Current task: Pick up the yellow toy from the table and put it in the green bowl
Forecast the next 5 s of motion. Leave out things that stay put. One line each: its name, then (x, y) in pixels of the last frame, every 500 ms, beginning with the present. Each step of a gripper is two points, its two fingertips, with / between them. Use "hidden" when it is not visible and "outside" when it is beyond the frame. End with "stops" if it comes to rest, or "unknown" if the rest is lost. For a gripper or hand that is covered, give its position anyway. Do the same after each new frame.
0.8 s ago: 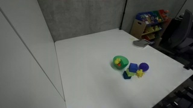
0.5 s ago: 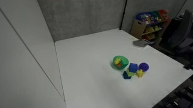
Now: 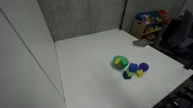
yellow spiky toy: (140, 74) (140, 74) (140, 74) (140, 74) (140, 74) (140, 74) (140, 74) (140, 74) (140, 74) (140, 72) (139, 67)
gripper: (191, 51)/(192, 59) (168, 42)/(161, 47) (160, 42)/(152, 46) (157, 50)/(149, 54) (158, 58)/(149, 62) (161, 63)/(151, 66) (161, 62)/(150, 64) (156, 65)/(146, 66) (147, 69)/(137, 69) (145, 72)/(136, 72) (142, 71)/(137, 71)

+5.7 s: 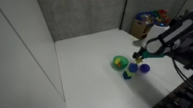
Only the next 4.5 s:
yellow spiky toy: (139, 60) (132, 58) (125, 55) (123, 56) stops
gripper: (140, 60)/(136, 60) (134, 53)/(131, 53) (127, 54)/(124, 55) (125, 55)/(121, 56) (127, 54)/(119, 56) (129, 50)/(120, 52) (135, 48)/(126, 49) (144, 47)/(135, 48) (157, 47)/(146, 48) (171, 45)/(160, 48)

